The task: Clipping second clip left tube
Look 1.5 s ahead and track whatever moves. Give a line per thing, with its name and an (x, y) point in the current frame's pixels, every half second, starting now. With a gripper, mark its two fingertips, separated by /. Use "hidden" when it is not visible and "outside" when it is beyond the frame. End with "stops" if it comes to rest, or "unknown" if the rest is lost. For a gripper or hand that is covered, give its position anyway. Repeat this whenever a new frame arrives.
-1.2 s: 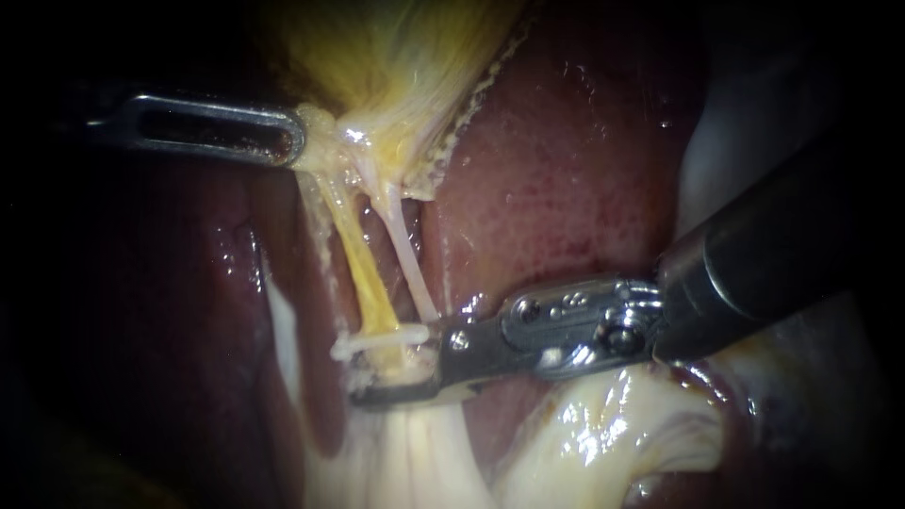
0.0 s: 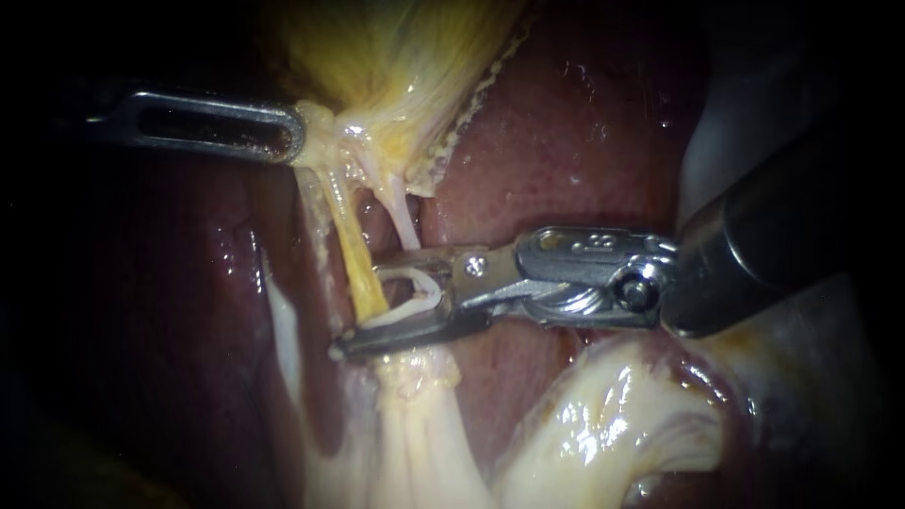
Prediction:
white surgical clip: (392, 301) (365, 329) (347, 350) (344, 355)
yellow tissue tube: (355, 259) (345, 266) (338, 271) (338, 271)
right gripper: (345, 284)/(334, 349) (323, 315)/(313, 379) (302, 335)/(295, 387) (294, 342)/(288, 372)

